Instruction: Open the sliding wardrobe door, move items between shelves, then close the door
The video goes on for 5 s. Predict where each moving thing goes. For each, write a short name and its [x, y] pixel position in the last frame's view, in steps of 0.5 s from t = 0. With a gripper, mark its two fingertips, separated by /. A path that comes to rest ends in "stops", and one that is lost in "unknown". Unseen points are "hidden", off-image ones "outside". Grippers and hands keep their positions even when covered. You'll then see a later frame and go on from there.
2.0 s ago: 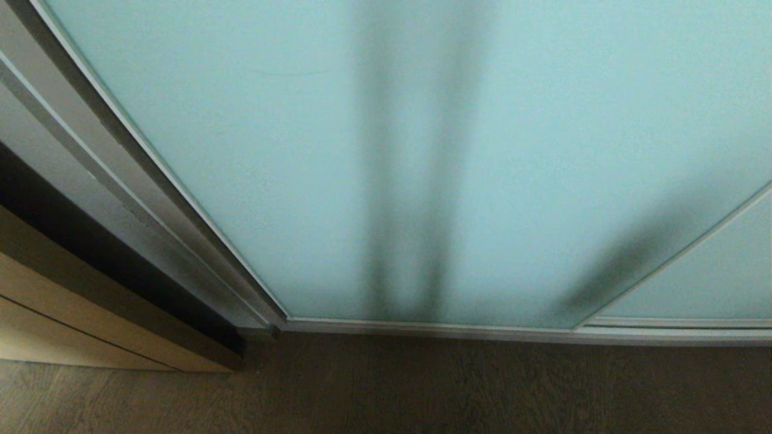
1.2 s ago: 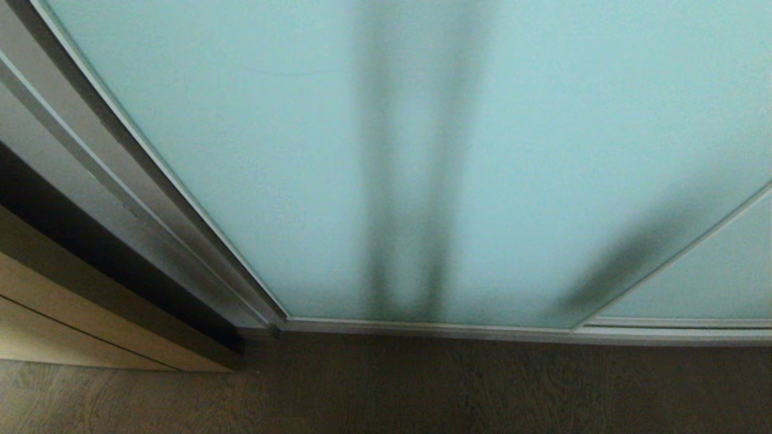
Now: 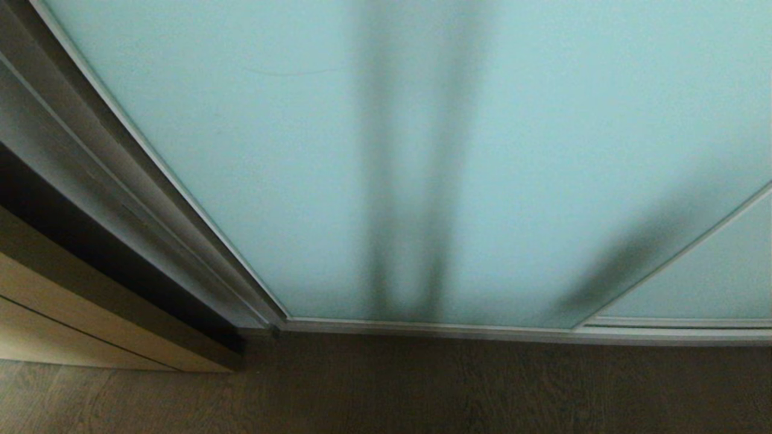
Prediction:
frosted glass sliding door: [437, 152] [437, 152] [437, 152] [437, 152] [438, 152] [446, 152] [466, 152] [495, 155] [527, 158] [568, 162] [612, 170]

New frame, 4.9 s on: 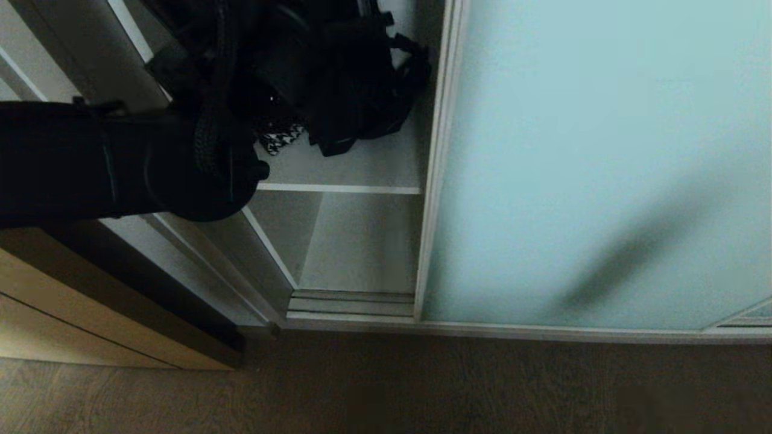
frosted glass sliding door: [602, 166] [639, 180] [672, 201] [687, 234] [696, 258] [701, 269] [705, 277] [708, 283] stops

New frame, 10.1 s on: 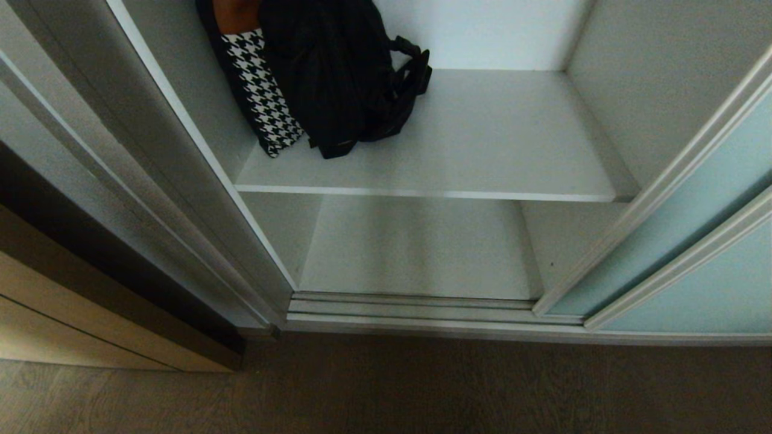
robot's left gripper: outside outside [38, 38]/[39, 38] [191, 64]/[192, 64] [241, 56]/[277, 52] [266, 85]/[327, 81] [265, 78]/[336, 75] [261, 72]/[336, 68] [256, 66]/[333, 60] [232, 57]/[314, 50] [208, 50]/[293, 47]

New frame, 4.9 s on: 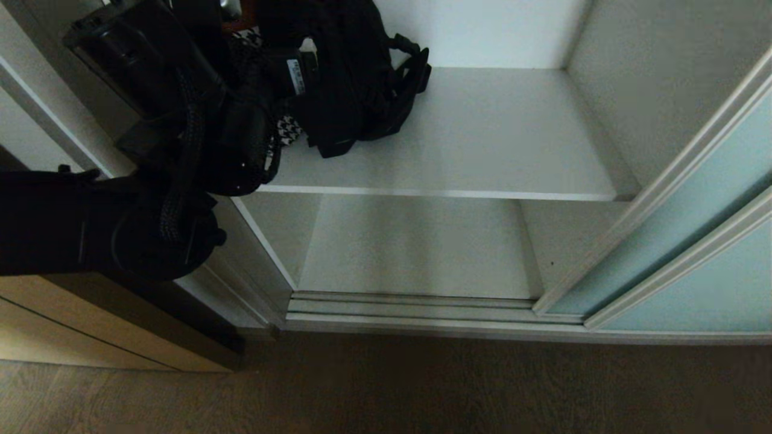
black backpack: [339, 70] [339, 70] [339, 70] [339, 70] [339, 70] [339, 70] [342, 71] [340, 70] [323, 72] [298, 76] [263, 95]
robot's left gripper: [216, 53]/[300, 49] [225, 65]/[303, 62] [257, 88]/[326, 84] [258, 75]/[322, 68] [269, 85]/[329, 78] [279, 85]/[339, 79] [298, 88]/[323, 85] [304, 78]/[306, 78] [300, 26]/[303, 25] outside outside

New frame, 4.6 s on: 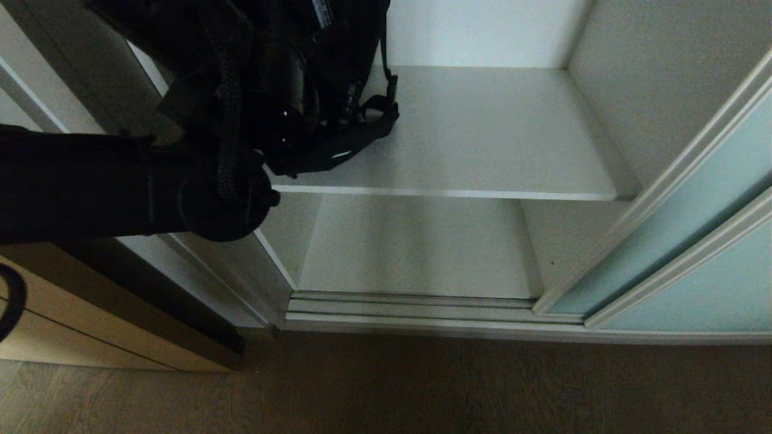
black backpack: [293, 77] [255, 99] [217, 122] [179, 145] [145, 180] [121, 217] [117, 249] [124, 269] [116, 286] [108, 303] [102, 321]
robot's left gripper: outside outside [171, 45]/[176, 45] [86, 46]/[92, 46] [20, 94]/[26, 95] outside outside outside outside outside outside

